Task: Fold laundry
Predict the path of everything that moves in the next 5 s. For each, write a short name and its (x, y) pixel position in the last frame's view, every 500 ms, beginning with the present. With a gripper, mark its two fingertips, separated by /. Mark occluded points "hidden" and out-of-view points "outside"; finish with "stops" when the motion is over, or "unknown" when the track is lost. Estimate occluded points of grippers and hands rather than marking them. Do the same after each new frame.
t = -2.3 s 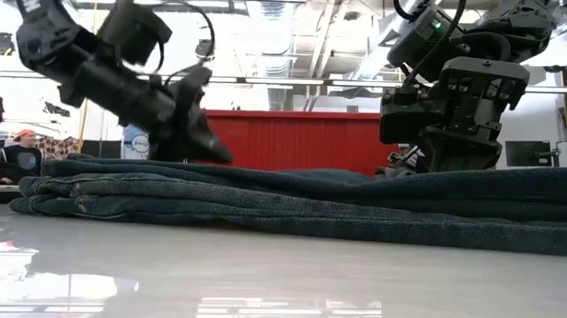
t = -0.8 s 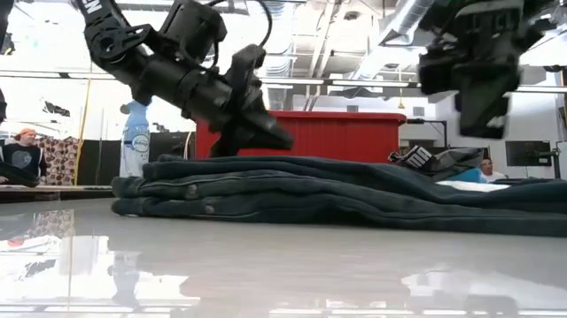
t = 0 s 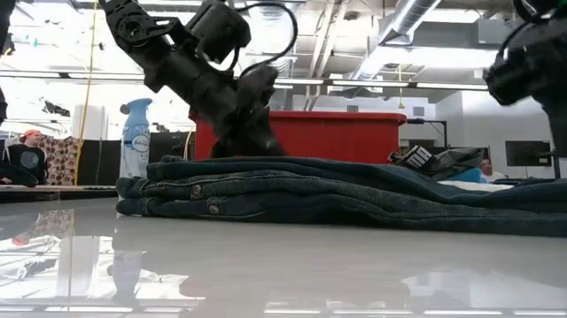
dark blue jeans: (365, 196) (355, 196) (347, 196) (346, 196) (346, 196) (346, 196) (346, 196) (345, 196) (344, 197) (342, 197) (336, 189)
robot's left gripper: (289, 161)/(289, 161) (233, 207)/(233, 207) (215, 193)/(215, 193) (277, 48)/(277, 48) (355, 104)/(355, 104) (369, 210)/(369, 210) (352, 233)/(352, 233) (346, 239)/(346, 239) stops
robot's right gripper: outside outside outside outside outside outside (533, 161)/outside (547, 172)/outside outside outside (564, 170)/outside

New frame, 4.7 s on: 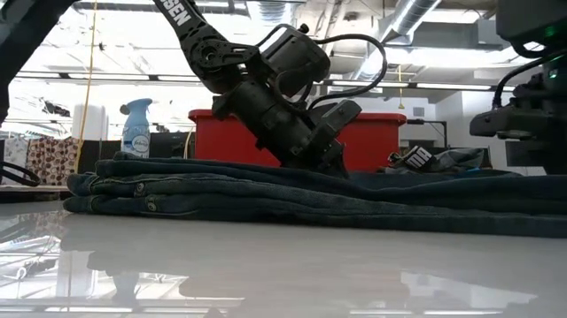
dark blue jeans: (342, 197) (332, 183) (323, 169) (320, 163) (324, 165) (319, 161) (324, 157) (340, 154) (357, 151) (367, 150) (372, 150)
robot's left gripper: (344, 241)/(344, 241) (347, 239)/(347, 239) (358, 228)/(358, 228) (326, 141)/(326, 141) (261, 156)/(261, 156) (253, 205)/(253, 205) (320, 205)/(320, 205) (357, 124)/(357, 124) (372, 151)/(372, 151) (386, 184)/(386, 184) (349, 153)/(349, 153)
robot's right gripper: outside (521, 145)/(524, 146) (407, 86)/(409, 88) (429, 82)/(431, 84) (436, 85)/(438, 86) (423, 68)/(425, 69) (371, 42)/(373, 45) (392, 43)/(393, 45) (396, 39)/(398, 42) (403, 34)/(405, 36) (418, 35)/(420, 37)

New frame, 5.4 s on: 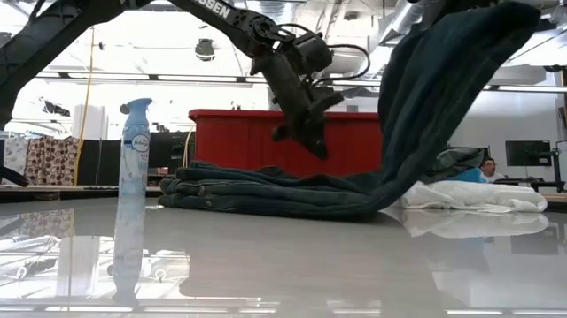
dark blue jeans: (377, 150) (381, 152) (385, 154) (373, 153) (343, 154) (351, 146) (357, 145) (359, 145) (359, 144) (353, 145) (341, 151)
robot's left gripper: (327, 157)/(327, 157) (316, 95)/(316, 95) (265, 141)/(265, 141) (271, 185)/(271, 185) (283, 196)/(283, 196) (321, 204)/(321, 204) (318, 149)/(318, 149) (266, 145)/(266, 145) (273, 199)/(273, 199) (293, 199)/(293, 199) (291, 200)/(291, 200)
robot's right gripper: (427, 31)/(429, 33) (465, 46)/(467, 48) (465, 44)/(467, 46) (424, 33)/(426, 35) (355, 29)/(356, 31) (321, 35)/(322, 38) (329, 41)/(330, 44) (330, 42)/(331, 44) (331, 42)/(332, 44) (311, 56)/(312, 58) (284, 97)/(285, 98)

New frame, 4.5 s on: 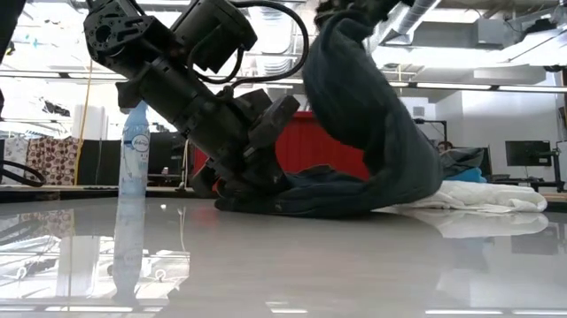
dark blue jeans: (353, 145) (341, 151) (334, 157) (333, 160) (335, 161) (336, 161) (338, 162) (340, 162) (340, 163) (334, 164) (327, 165)
robot's right gripper: (311, 56)/(312, 58) (284, 97)/(285, 98) (272, 119)/(273, 121) (258, 144)/(263, 151) (265, 121)/(269, 128) (326, 137)/(328, 139) (328, 142)/(330, 146) (323, 134)/(324, 140) (322, 147)/(322, 150) (318, 142)/(318, 142) (311, 138)/(314, 139)

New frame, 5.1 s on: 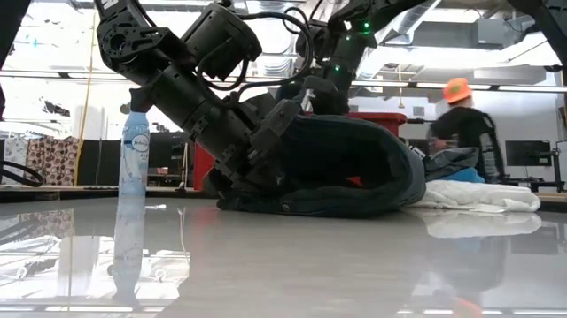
dark blue jeans: (326, 165) (327, 165) (328, 165) (328, 166) (323, 168) (322, 173) (322, 178) (324, 180) (325, 178) (330, 179) (331, 179)
robot's left gripper: (294, 203)/(294, 203) (297, 198)/(297, 198) (300, 194)/(300, 194) (297, 113)/(297, 113) (286, 53)/(286, 53) (312, 138)/(312, 138) (291, 177)/(291, 177) (286, 192)/(286, 192) (281, 193)/(281, 193) (270, 202)/(270, 202) (250, 212)/(250, 212)
robot's right gripper: (310, 136)/(313, 138) (339, 99)/(341, 106) (342, 123)/(344, 129) (336, 175)/(339, 178) (316, 148)/(320, 153) (304, 121)/(306, 126) (281, 136)/(286, 142) (285, 166)/(288, 169) (293, 157)/(294, 157) (312, 152)/(315, 153) (367, 123)/(367, 128)

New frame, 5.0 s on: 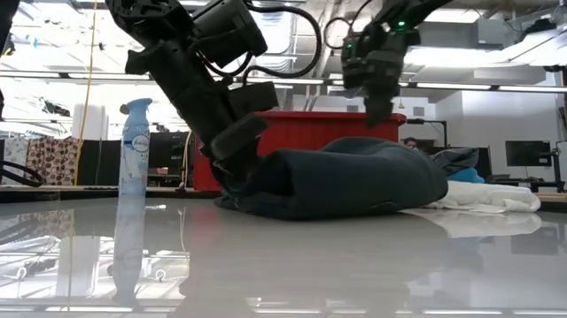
dark blue jeans: (331, 179) (328, 178) (328, 178) (326, 179) (325, 179) (325, 179) (324, 179) (316, 179) stops
robot's left gripper: (250, 212)/(250, 212) (278, 148)/(278, 148) (340, 102)/(340, 102) (354, 163)/(354, 163) (326, 202)/(326, 202) (290, 103)/(290, 103) (238, 165)/(238, 165) (242, 164)/(242, 164) (268, 93)/(268, 93) (278, 187)/(278, 187) (293, 109)/(293, 109)
robot's right gripper: (367, 123)/(367, 128) (349, 112)/(348, 118) (364, 180)/(364, 183) (347, 146)/(347, 150) (300, 138)/(300, 143) (304, 177)/(305, 181) (303, 176)/(304, 181) (318, 109)/(318, 115) (356, 109)/(352, 116) (366, 189)/(362, 195) (341, 114)/(338, 121)

